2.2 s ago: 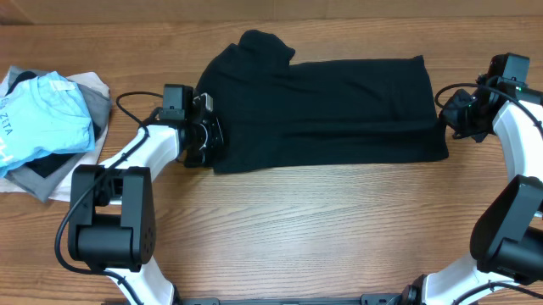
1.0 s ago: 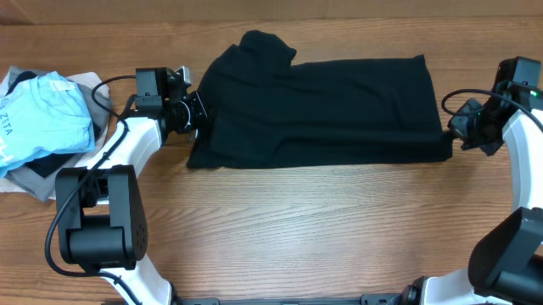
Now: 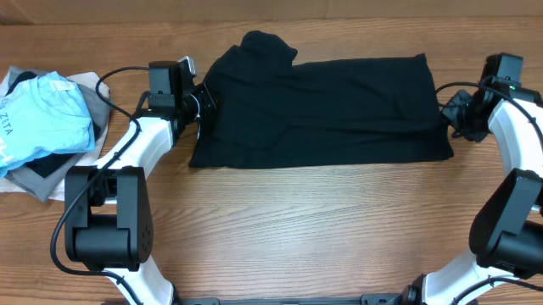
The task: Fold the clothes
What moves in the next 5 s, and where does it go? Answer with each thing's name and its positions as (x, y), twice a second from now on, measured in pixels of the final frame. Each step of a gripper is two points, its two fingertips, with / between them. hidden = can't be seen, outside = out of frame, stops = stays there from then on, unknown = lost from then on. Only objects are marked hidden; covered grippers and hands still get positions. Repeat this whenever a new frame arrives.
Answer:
black T-shirt: (314, 109) (314, 109) (313, 114) (311, 138) (312, 149) stops
robot's left gripper: (214, 98)/(221, 95) (212, 122)/(217, 120) (216, 144)/(222, 143) (200, 187)/(200, 187) (178, 181)/(179, 180) (180, 151)/(201, 143) (201, 80)/(228, 75) (238, 58)/(259, 57) (244, 64)/(265, 63) (265, 72)/(268, 72) (254, 60)/(254, 60)
robot's right gripper: (444, 115)/(459, 127) (446, 148)/(467, 163) (427, 151)/(440, 162) (436, 204)/(436, 205) (444, 198)/(451, 205) (439, 191)/(461, 211) (443, 137)/(476, 167) (442, 138)/(476, 166) (442, 138)/(476, 166) (446, 134)/(476, 159) (436, 101)/(467, 119)

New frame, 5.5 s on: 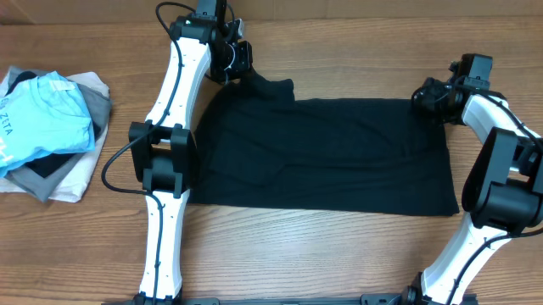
black T-shirt: (315, 152) (315, 153) (315, 160) (315, 167) (315, 174) (315, 174) (315, 176) (316, 176) (316, 176) (315, 176) (309, 172)
robot's left gripper: (252, 72)/(252, 72) (250, 81)/(250, 81) (235, 97)/(235, 97) (232, 134)/(232, 133) (229, 159)/(229, 158) (218, 165)/(219, 165) (217, 189)/(222, 189) (211, 145)/(221, 144) (206, 144)/(227, 141) (205, 142)/(228, 139) (194, 141)/(216, 136)
robot's right gripper: (419, 95)/(440, 107) (434, 112)/(434, 112) (451, 143)/(451, 143) (451, 169)/(452, 169) (448, 180)/(448, 180) (447, 180)/(448, 180) (447, 179)/(449, 180) (437, 171)/(456, 180) (434, 169)/(468, 185) (435, 192)/(437, 193) (442, 163)/(442, 163)

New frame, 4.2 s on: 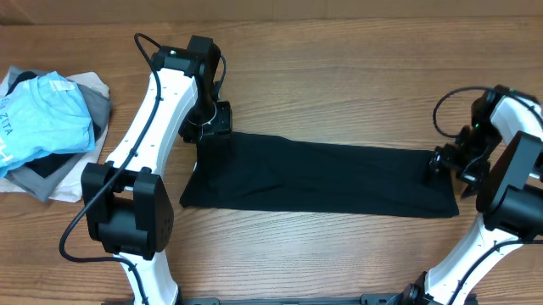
black T-shirt: (316, 176) (314, 175) (305, 170) (287, 171) (287, 171) (287, 171) (287, 171) (288, 171) (241, 157) (231, 152) (266, 158)
robot's left gripper: (205, 142)/(228, 140) (205, 142)/(227, 139) (194, 143)/(216, 138) (194, 145)/(216, 141) (193, 145)/(216, 141) (191, 148)/(217, 143) (191, 166)/(222, 161) (206, 174)/(229, 172) (189, 162)/(190, 162) (198, 123)/(198, 123) (268, 144)/(270, 144)
robot's right gripper: (429, 182)/(462, 197) (436, 189)/(436, 189) (414, 156)/(415, 156) (334, 158)/(335, 158) (324, 166)/(331, 166) (334, 167)/(347, 166) (365, 156)/(380, 156) (366, 156)/(381, 156) (373, 155)/(389, 156) (383, 154)/(399, 155) (383, 154)/(399, 155)

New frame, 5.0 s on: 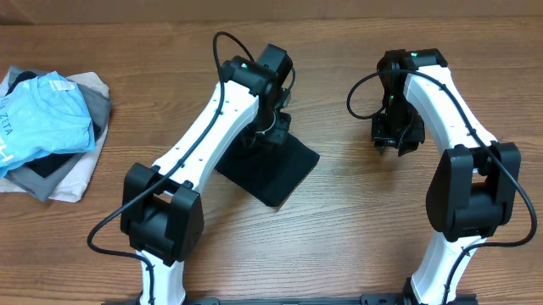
black T-shirt: (266, 158) (268, 161) (266, 158) (267, 158) (270, 158) (281, 162) (283, 163) (284, 171) (294, 165) (298, 161) (302, 162)
robot's left gripper: (268, 144)/(270, 144) (270, 157)/(282, 160) (238, 127)/(259, 128) (203, 118)/(229, 110) (210, 131)/(235, 123) (215, 125)/(240, 118) (231, 105)/(255, 101) (241, 155)/(264, 152) (234, 183)/(252, 182) (243, 146)/(262, 143) (247, 122)/(271, 118)
robot's right gripper: (383, 154)/(399, 155) (382, 154)/(398, 156) (356, 148)/(373, 149) (292, 134)/(307, 131) (323, 151)/(323, 151) (335, 180)/(353, 180) (314, 175)/(332, 177) (305, 199)/(320, 201) (340, 160)/(357, 162) (328, 147)/(346, 147) (307, 169)/(324, 167)

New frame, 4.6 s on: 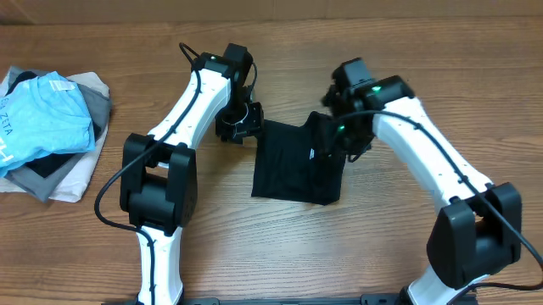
black T-shirt: (299, 161) (303, 162) (307, 163) (311, 164) (311, 164) (312, 164) (314, 164) (316, 161) (317, 156) stops
robot's left gripper: (243, 143)/(262, 139) (247, 121)/(271, 116) (253, 134)/(277, 131) (255, 142)/(273, 140) (247, 140)/(268, 136) (253, 144)/(274, 140) (253, 143)/(274, 140) (263, 143)/(284, 140) (279, 122)/(302, 122) (289, 107)/(317, 111) (309, 125)/(333, 130)
robot's right gripper: (318, 153)/(336, 151) (310, 172)/(324, 170) (346, 179)/(346, 179) (362, 181)/(379, 184) (331, 160)/(350, 158) (317, 189)/(333, 185) (344, 188)/(363, 187) (345, 145)/(372, 146) (345, 140)/(384, 135) (353, 134)/(396, 131) (353, 138)/(396, 135)

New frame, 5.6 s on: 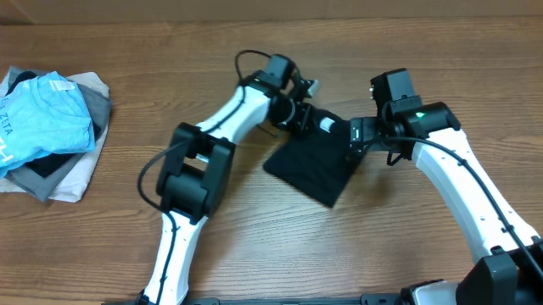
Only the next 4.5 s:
black T-shirt: (316, 156) (190, 126) (69, 104) (37, 119) (31, 131) (28, 136) stops
robot's left gripper: (315, 127)/(316, 127) (191, 65)/(192, 65) (44, 79)/(46, 78) outside outside outside (81, 76)/(128, 60) (137, 137)/(185, 130) (111, 137)/(166, 131) (115, 191)/(170, 183)
robot's right gripper: (358, 138)/(401, 137) (384, 126)/(430, 132) (385, 128)/(431, 133) (385, 131)/(431, 136) (385, 131)/(431, 136) (385, 131)/(431, 136) (376, 100)/(421, 105) (390, 114)/(434, 125) (414, 161)/(461, 171) (407, 191)/(454, 203)

